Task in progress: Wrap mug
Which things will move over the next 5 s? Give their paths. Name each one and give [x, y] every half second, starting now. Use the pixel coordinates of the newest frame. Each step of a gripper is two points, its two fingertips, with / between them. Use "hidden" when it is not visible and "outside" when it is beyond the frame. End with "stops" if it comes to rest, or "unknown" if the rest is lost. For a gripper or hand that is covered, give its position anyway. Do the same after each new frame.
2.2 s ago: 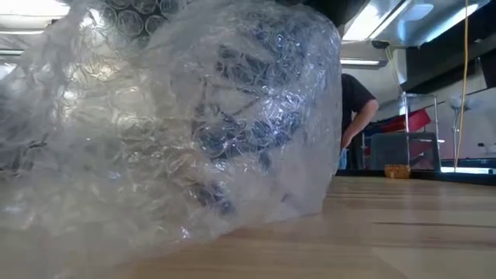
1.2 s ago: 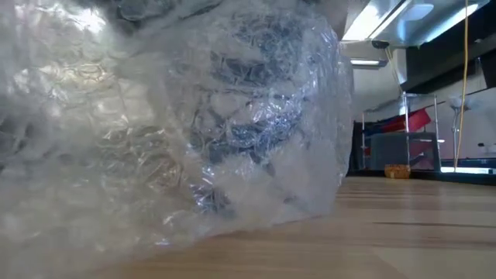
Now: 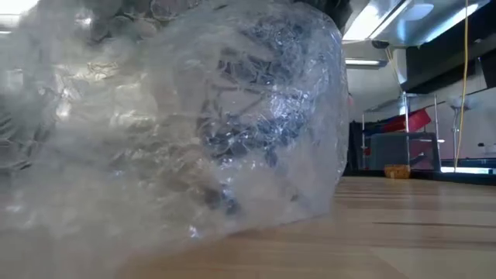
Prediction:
blue and white patterned mug: [263, 120] [265, 103] [263, 107] [260, 117] [258, 122] [257, 122] [255, 122] [256, 122] [259, 121] [264, 120] [268, 118]
clear bubble wrap: [171, 126] [245, 97] [235, 104] [203, 121] [189, 131] [199, 132] [209, 133] [214, 134] [217, 135] [227, 133] [233, 131]
left gripper: [169, 29]/[136, 48] [177, 36]/[145, 60] [190, 38]/[154, 63] [205, 40]/[164, 65] [213, 41]/[167, 67] [211, 43]/[164, 71] [210, 46]/[160, 75] [211, 43]/[164, 69] [215, 36]/[173, 58] [212, 41]/[167, 66] [208, 45]/[158, 73]
right gripper: [287, 50]/[302, 62] [285, 31]/[301, 43] [283, 36]/[299, 48] [281, 47]/[296, 59] [278, 55]/[294, 66] [277, 56]/[293, 68] [276, 58]/[291, 69] [278, 57]/[293, 68] [282, 55]/[298, 66] [283, 46]/[298, 58] [283, 37]/[298, 49]

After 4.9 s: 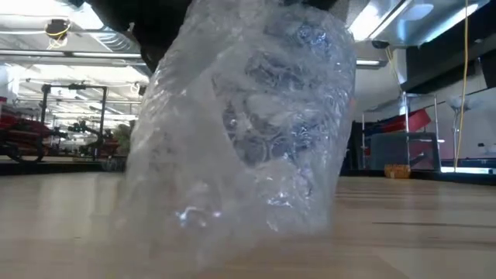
blue and white patterned mug: [268, 119] [268, 117] [274, 116] [279, 116] [285, 115] [289, 115] [290, 115] [281, 113] stops
clear bubble wrap: [237, 130] [217, 133] [225, 132] [233, 131] [240, 130] [245, 131] [244, 133] [223, 138] [214, 139] [223, 137] [232, 135]
left gripper: [209, 47]/[159, 76] [205, 37]/[153, 62] [210, 42]/[160, 68] [216, 47]/[166, 74] [222, 50]/[171, 79] [226, 50]/[175, 77] [225, 46]/[175, 71] [211, 31]/[164, 52] [208, 28]/[160, 49] [212, 30]/[164, 52] [216, 32]/[168, 55]
right gripper: [283, 39]/[298, 50] [283, 31]/[298, 43] [288, 30]/[304, 42] [294, 30]/[309, 42] [300, 30]/[315, 41] [308, 31]/[323, 43] [313, 33]/[328, 44] [308, 31]/[323, 42] [307, 27]/[322, 39] [310, 29]/[325, 41] [313, 31]/[329, 42]

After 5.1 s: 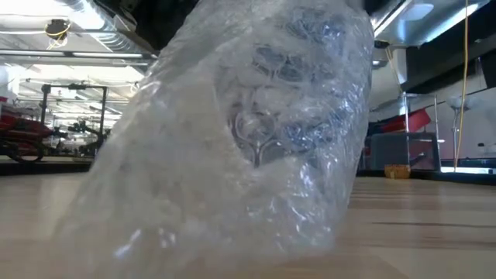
blue and white patterned mug: [283, 113] [283, 113] [284, 113] [284, 113] [284, 113] [285, 113] [288, 113] [287, 113] [295, 113] [296, 113] [288, 110]
clear bubble wrap: [234, 135] [220, 136] [206, 137] [199, 138] [198, 138] [221, 128] [268, 115] [284, 113] [322, 109] [317, 107] [273, 104]
left gripper: [217, 33]/[169, 56] [214, 30]/[166, 53] [211, 28]/[164, 49] [209, 27]/[163, 48] [209, 27]/[163, 48] [214, 30]/[168, 50] [224, 38]/[178, 65] [231, 46]/[184, 76] [237, 52]/[187, 79] [236, 52]/[186, 79] [212, 34]/[171, 60]
right gripper: [314, 31]/[329, 43] [315, 33]/[331, 44] [317, 34]/[333, 46] [316, 33]/[331, 44] [312, 29]/[328, 41] [311, 27]/[327, 39] [315, 31]/[331, 43] [311, 30]/[327, 42] [318, 28]/[333, 40] [318, 27]/[334, 39] [324, 50]/[344, 69]

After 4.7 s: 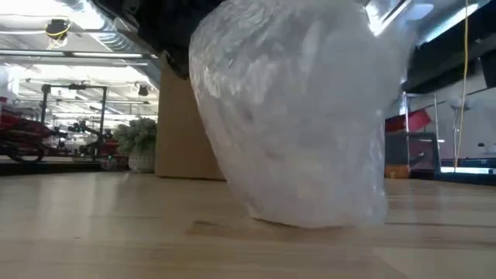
blue and white patterned mug: [295, 113] [284, 109] [275, 108] [275, 108] [280, 110] [305, 116] [329, 119] [356, 108] [403, 85] hidden hidden
clear bubble wrap: [301, 107] [254, 102] [205, 97] [203, 99] [218, 101] [301, 112] [370, 119] [383, 109] [409, 90] hidden hidden
left gripper: [234, 50]/[185, 79] [198, 23]/[161, 48] [174, 16]/[139, 37] [174, 15]/[139, 36] [174, 12]/[139, 33] outside outside outside outside outside outside
right gripper: [316, 27]/[332, 39] [329, 66]/[353, 90] [338, 71]/[362, 107] [331, 50]/[356, 77] [329, 17]/[363, 39] outside outside outside outside outside outside

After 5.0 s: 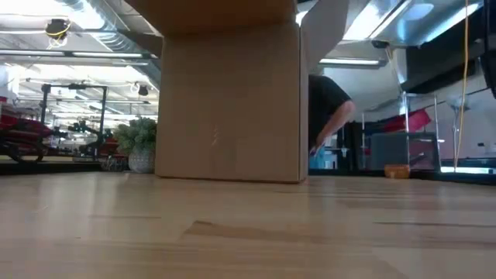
left gripper: outside outside outside outside outside outside outside [101, 9]/[79, 35] [113, 34]/[85, 62] [129, 64]/[91, 96] [132, 57]/[96, 90]
right gripper: outside outside outside outside outside outside outside [347, 6]/[363, 28] [340, 28]/[360, 55] [331, 54]/[357, 90] [353, 61]/[382, 97]

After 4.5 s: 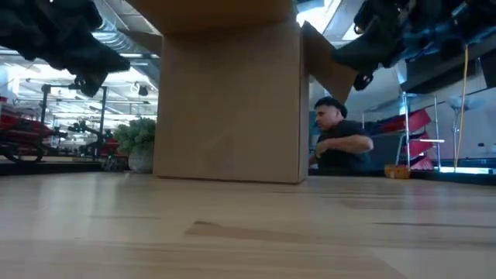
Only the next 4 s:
left gripper: [129, 64]/[91, 96] [132, 57]/[96, 90] [135, 49]/[101, 84] [139, 49]/[104, 85] [138, 62]/[107, 97] [131, 64]/[106, 101] [122, 53]/[103, 97] [125, 57]/[103, 98] [127, 60]/[103, 98]
right gripper: [331, 54]/[357, 90] [353, 61]/[382, 97] [375, 67]/[406, 104] [384, 69]/[419, 105] stops

